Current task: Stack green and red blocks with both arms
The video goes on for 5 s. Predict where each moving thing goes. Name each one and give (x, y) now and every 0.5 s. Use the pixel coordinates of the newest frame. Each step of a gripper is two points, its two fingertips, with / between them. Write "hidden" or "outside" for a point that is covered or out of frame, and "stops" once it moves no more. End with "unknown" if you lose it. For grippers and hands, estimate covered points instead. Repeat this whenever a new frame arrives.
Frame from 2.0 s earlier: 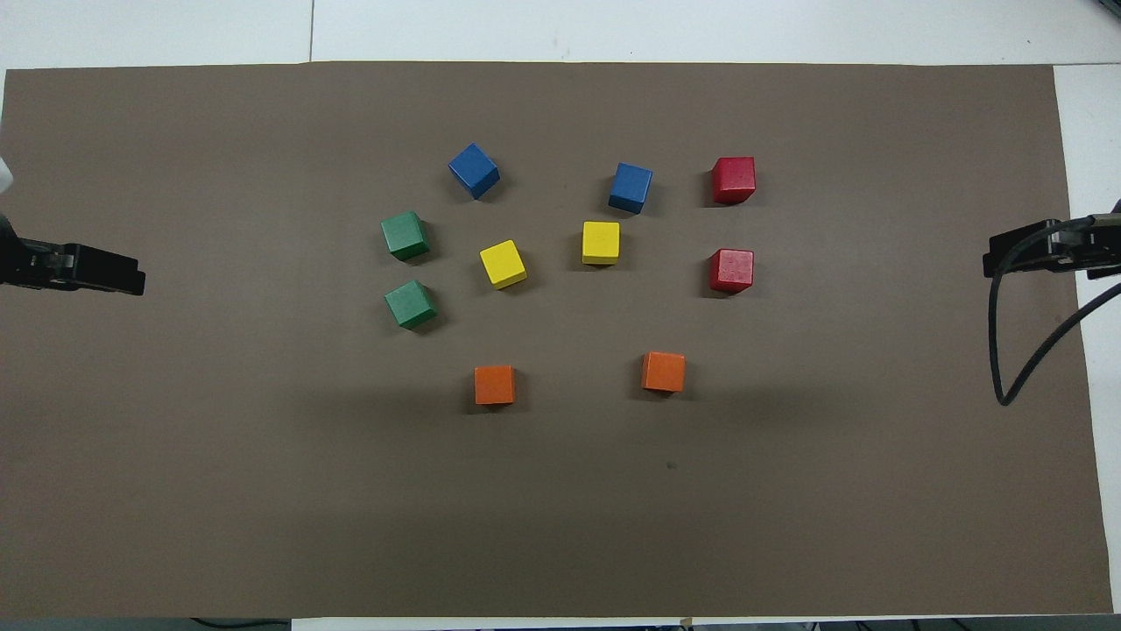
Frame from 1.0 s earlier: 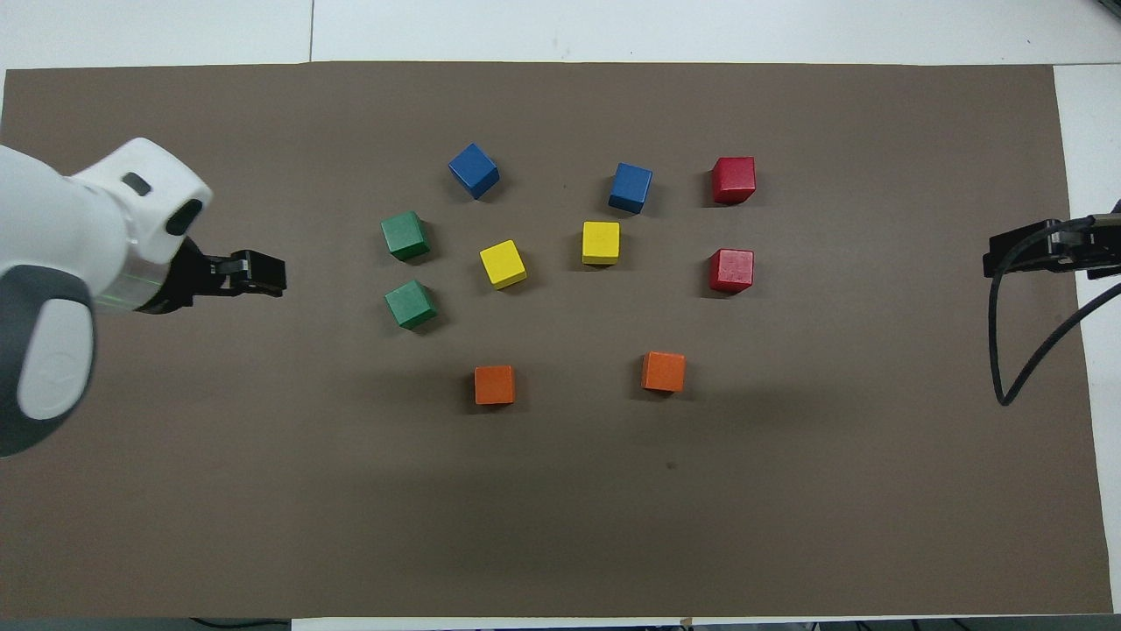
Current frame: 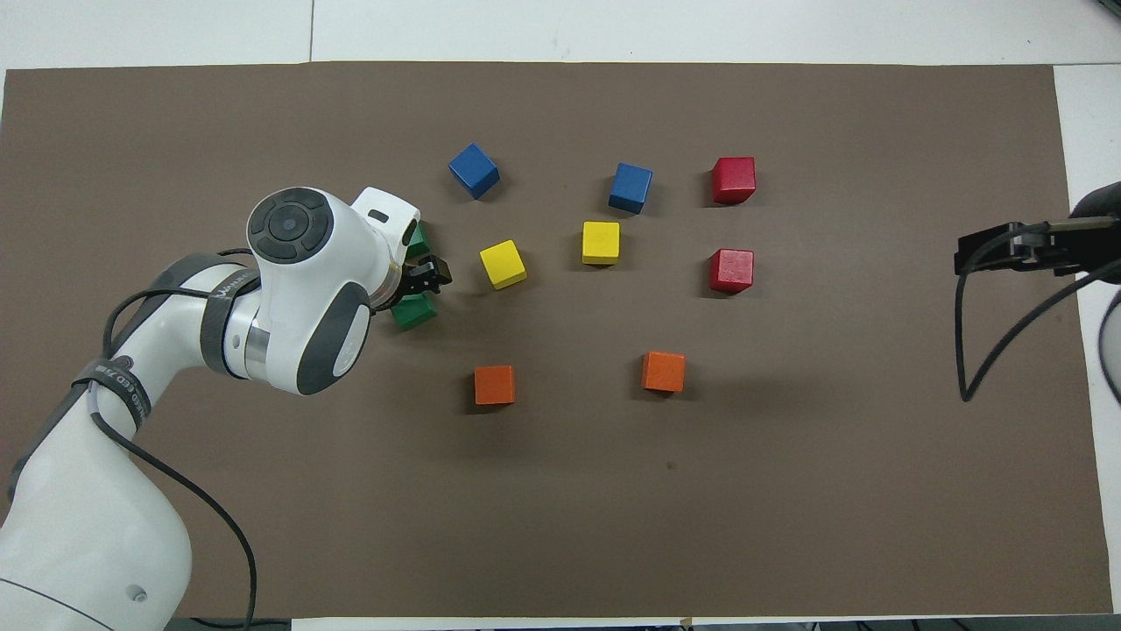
green block: (412, 305) (410, 306) (369, 299) (270, 272) (241, 268) (242, 268) (242, 268) hidden hidden hidden (242, 268)
green block: (405, 235) (405, 235) (405, 235) (405, 235) (405, 235) (405, 235) (405, 235) (405, 235) (405, 235) (406, 237) (345, 232)
red block: (732, 270) (732, 270) (732, 270) (732, 270) (729, 270) (729, 270) (725, 270) (760, 268) (860, 258) (871, 259) (871, 259)
robot's left gripper: (432, 283)/(373, 304) (426, 288)/(382, 312) (382, 283)/(346, 294) (246, 254)/(210, 250) (258, 261)/(223, 258) (259, 262)/(219, 263) (264, 196)/(199, 209) (416, 201)/(356, 219) (420, 207)/(363, 228) (425, 216)/(377, 236) (397, 222)/(362, 233)
robot's right gripper: (1055, 264)/(962, 263) (871, 273)/(795, 258) (810, 260)/(743, 248) (780, 256)/(717, 245) (758, 261)/(698, 252) (756, 265)/(697, 257) (740, 267)/(707, 262) (767, 267)/(732, 265) (886, 252)/(850, 254) (882, 255)/(847, 256) (898, 253)/(846, 251)

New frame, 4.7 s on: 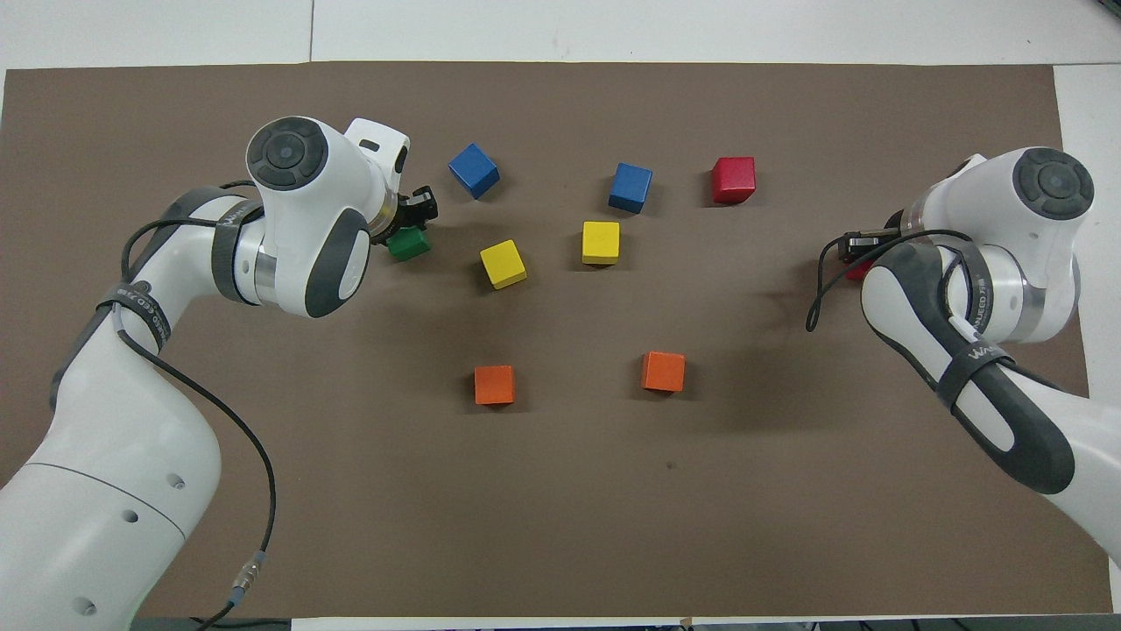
green block: (406, 238) (304, 228) (236, 237) (214, 247) (218, 252) stops
red block: (734, 179) (734, 179) (734, 179) hidden hidden hidden hidden hidden hidden (885, 237) (882, 241)
robot's left gripper: (419, 221)/(387, 235) (334, 217)/(295, 222) (226, 231)/(187, 226) (245, 244)/(209, 240) (240, 243)/(205, 239) (228, 250)/(193, 247) (233, 252)/(197, 249) (235, 253)/(198, 250) (245, 255)/(183, 251) (203, 255)/(133, 248) (149, 271)/(67, 262)
robot's right gripper: (882, 254)/(848, 255) (904, 237)/(839, 234) (812, 196)/(744, 189) (781, 176)/(716, 175) (766, 173)/(705, 175) (768, 166)/(707, 167) (761, 173)/(710, 173) (749, 178)/(715, 177) (806, 178)/(770, 181) (891, 219)/(853, 218) (891, 234)/(854, 233)

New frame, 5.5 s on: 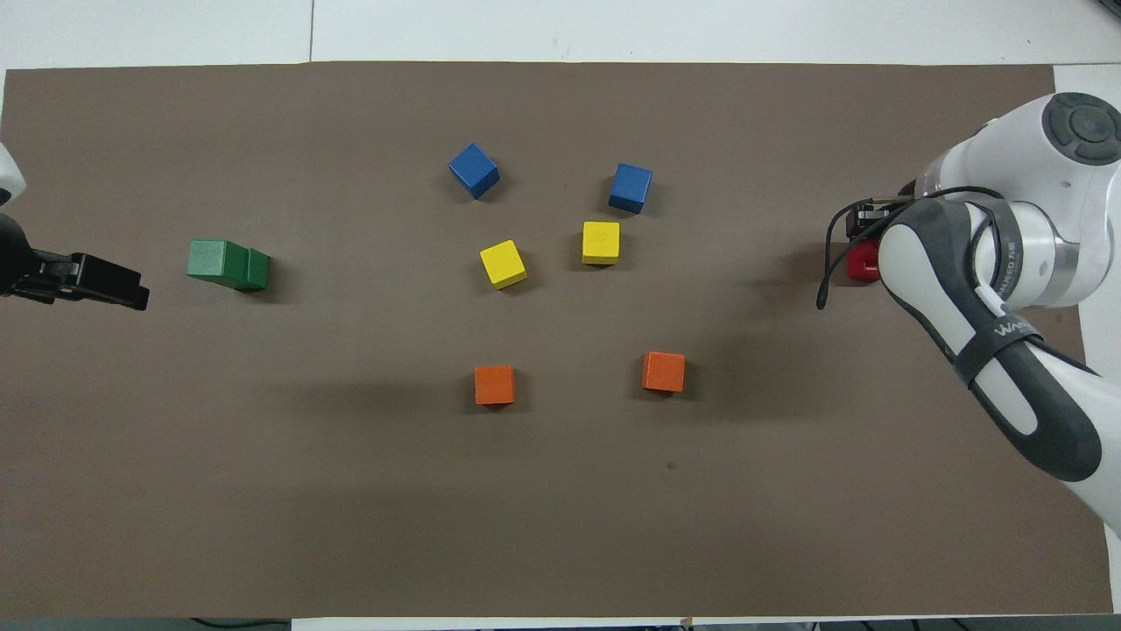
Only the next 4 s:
robot's left gripper: (136, 298)/(48, 293) (138, 287)/(51, 282) (142, 290)/(55, 285) (142, 289)/(55, 285) (143, 288)/(55, 284) (165, 287)/(70, 273) (171, 279)/(72, 270) (151, 270)/(52, 270) (149, 270)/(50, 270)
robot's right gripper: (891, 236)/(854, 235) (892, 241)/(856, 240) (894, 237)/(858, 236) (903, 250)/(847, 247) (926, 246)/(861, 243) (998, 232)/(916, 230) (1044, 260)/(949, 260) (1054, 274)/(958, 274) (1053, 291)/(959, 289)

